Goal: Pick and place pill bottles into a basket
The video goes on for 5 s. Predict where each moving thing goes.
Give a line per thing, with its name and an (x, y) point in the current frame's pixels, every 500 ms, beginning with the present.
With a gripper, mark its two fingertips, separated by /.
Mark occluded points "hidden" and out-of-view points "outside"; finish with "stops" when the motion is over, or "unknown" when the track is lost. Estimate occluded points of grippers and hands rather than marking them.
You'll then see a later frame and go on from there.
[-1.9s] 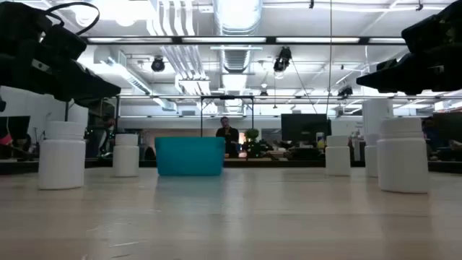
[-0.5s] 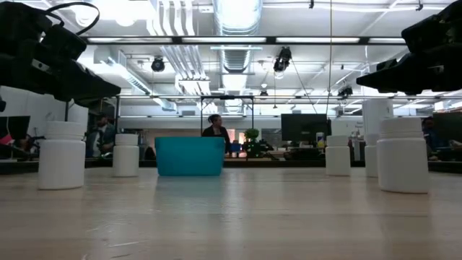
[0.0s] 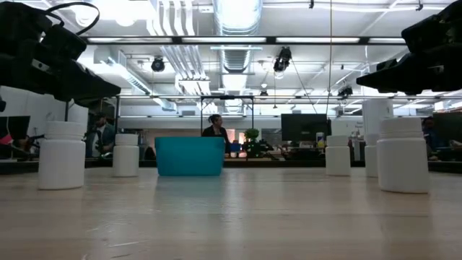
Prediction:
robot's left gripper: (114, 98)/(114, 98) (114, 98)/(114, 98) (114, 98)/(114, 98) (114, 98)/(114, 98) (114, 98)/(114, 98) (114, 98)/(114, 98) (115, 95)/(115, 95) (119, 83)/(119, 83) (125, 58)/(125, 58) (129, 52)/(129, 52) (129, 50)/(129, 50)
robot's right gripper: (359, 82)/(357, 82) (359, 82)/(357, 82) (359, 82)/(357, 82) (359, 82)/(357, 82) (359, 82)/(357, 82) (359, 81)/(357, 82) (357, 75)/(356, 76) (356, 51)/(355, 53) (354, 43)/(353, 45) (356, 35)/(352, 38) (380, 49)/(367, 55)

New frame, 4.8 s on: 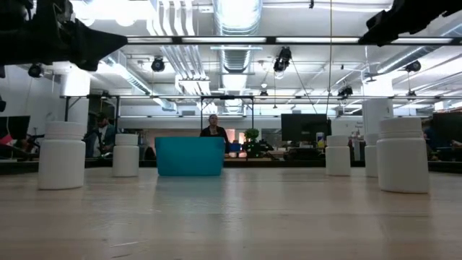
robot's right gripper: (369, 39)/(360, 44) (395, 71)/(376, 79) (415, 99)/(393, 107) (416, 111)/(394, 119) (418, 124)/(396, 130) (419, 127)/(397, 133) (418, 129)/(396, 134) (421, 134)/(398, 139) (423, 137)/(399, 142) (422, 137)/(399, 142) (428, 148)/(404, 152)

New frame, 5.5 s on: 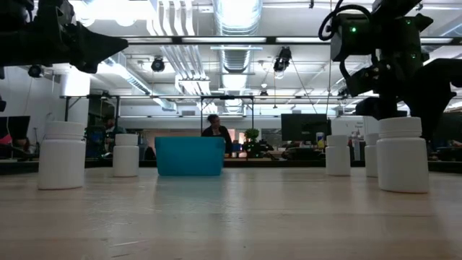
white pill bottle: hidden hidden (419, 150) (424, 129) (339, 66) (275, 37) (249, 26) (239, 19) (234, 17) (233, 22) (233, 25)
robot's left gripper: (129, 51)/(129, 51) (129, 51)/(129, 51) (129, 51)/(129, 51) (129, 49)/(129, 47) (129, 38)/(126, 27) (133, 51)/(130, 32) (143, 45)/(139, 20) (177, 38)/(172, 10) (206, 25)/outside (233, 31)/outside (236, 30)/outside
robot's right gripper: (422, 145)/(399, 149) (416, 146)/(402, 149) (423, 141)/(409, 145) (436, 120)/(419, 129) (344, 51)/(330, 61) (275, 28)/(269, 32) (250, 17)/(245, 19) (244, 17)/(240, 17) (244, 17)/(240, 17) (244, 20)/(240, 19) (242, 24)/(240, 22)

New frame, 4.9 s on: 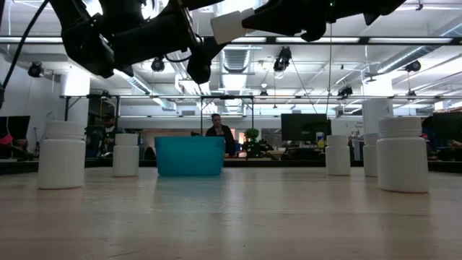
white pill bottle: (233, 25) (232, 23) (233, 22) (233, 20) (234, 18) (232, 13) (230, 8) hidden hidden hidden hidden
robot's left gripper: (236, 28)/outside (241, 33)/(234, 1) (241, 28)/(237, 6) (241, 26)/(237, 7) (240, 24)/(237, 6) (239, 21)/(236, 3) (236, 13)/outside outside outside outside outside
robot's right gripper: (243, 25)/(240, 23) (241, 20)/(240, 18) (242, 20)/(240, 18) (242, 18)/(240, 17) (242, 19)/(241, 17) (250, 4)/(249, 4) (250, 0)/(251, 4) outside outside outside outside

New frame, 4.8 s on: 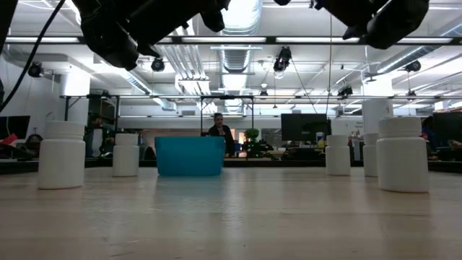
white pill bottle: hidden hidden hidden hidden hidden hidden (263, 36) (264, 47) (260, 49) (258, 44) (255, 40)
robot's left gripper: outside outside outside outside outside outside outside (248, 15)/outside (241, 35)/(257, 19) (240, 36)/(257, 20) (242, 31)/(259, 15)
robot's right gripper: outside outside outside outside outside outside (262, 28)/(264, 27) (260, 44)/(263, 38) (251, 47)/(255, 38) (249, 35)/(253, 27) (249, 36)/(252, 27)

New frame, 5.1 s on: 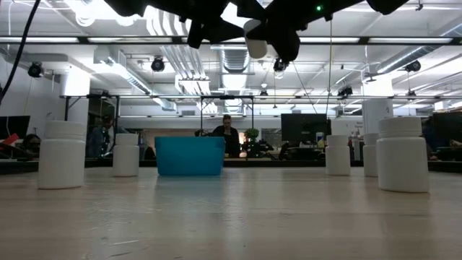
white pill bottle: (255, 39) (254, 39) (253, 40) (252, 40) (259, 42) (258, 43) (251, 46) (224, 38) (198, 41) (188, 74) (188, 119)
robot's left gripper: (243, 31)/(260, 15) (242, 37)/(260, 22) (242, 41)/(259, 25) (242, 41)/(258, 27) (246, 37)/(255, 30) (245, 36)/(254, 30) (241, 37)/(250, 33) (214, 30)/(222, 27) (186, 31)/(192, 28) (182, 65)/(187, 64) (185, 108)/(189, 107)
robot's right gripper: (248, 35)/(252, 26) (245, 39)/(248, 29) (245, 36)/(248, 26) (244, 35)/(247, 25) (244, 36)/(247, 25) (243, 36)/(247, 24) (244, 37)/(248, 24) (256, 24)/(259, 15) (264, 15)/(266, 8) (259, 33)/(257, 31) (262, 48)/(258, 48)

